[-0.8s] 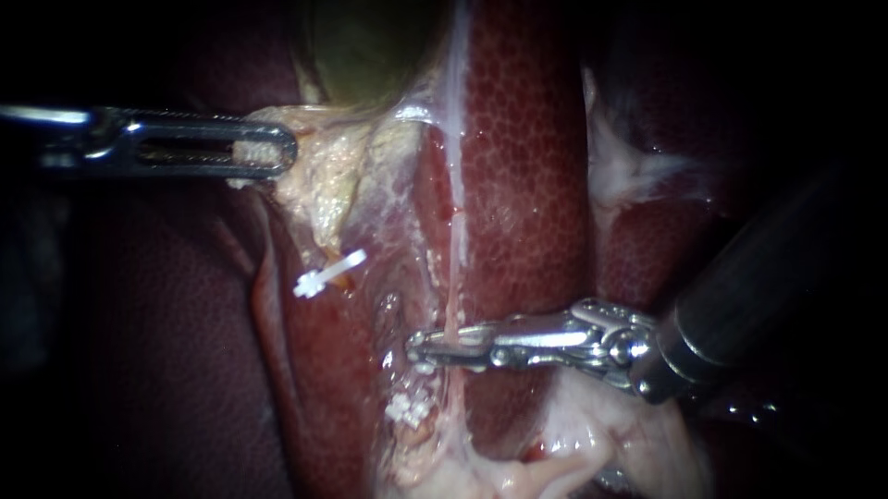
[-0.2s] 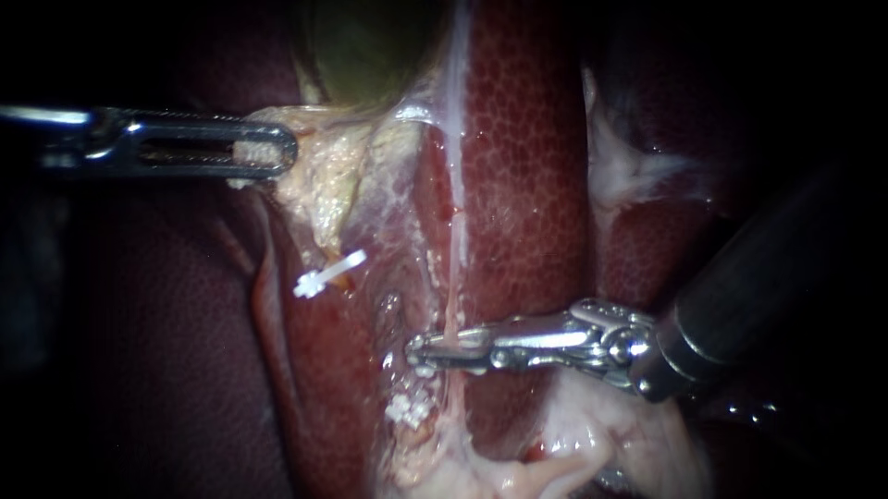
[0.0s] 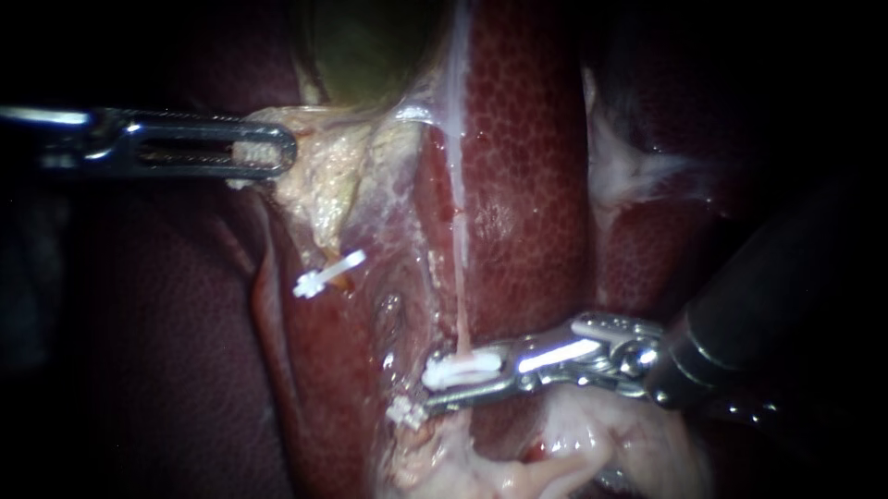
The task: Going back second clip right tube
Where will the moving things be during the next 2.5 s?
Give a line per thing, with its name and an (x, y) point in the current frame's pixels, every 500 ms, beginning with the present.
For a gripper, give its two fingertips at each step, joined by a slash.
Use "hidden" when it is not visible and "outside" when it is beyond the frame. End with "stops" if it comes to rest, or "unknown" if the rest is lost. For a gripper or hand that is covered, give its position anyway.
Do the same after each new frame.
white surgical clip: (329, 274) (329, 274) (327, 274) (333, 276) (361, 283) (394, 290)
green gallbladder with pale neck tissue: (352, 105) (352, 105) (352, 105) (354, 107) (363, 112) (373, 116)
left gripper: (296, 148)/(290, 155) (296, 148)/(290, 155) (294, 150)/(289, 157) (301, 152)/(296, 159) (332, 165)/(323, 181) (369, 182)/(357, 211)
right gripper: (433, 352)/(422, 406) (436, 333)/(436, 392) (495, 286)/(497, 365) (519, 254)/(525, 341) (529, 241)/(537, 331) (529, 241)/(537, 331)

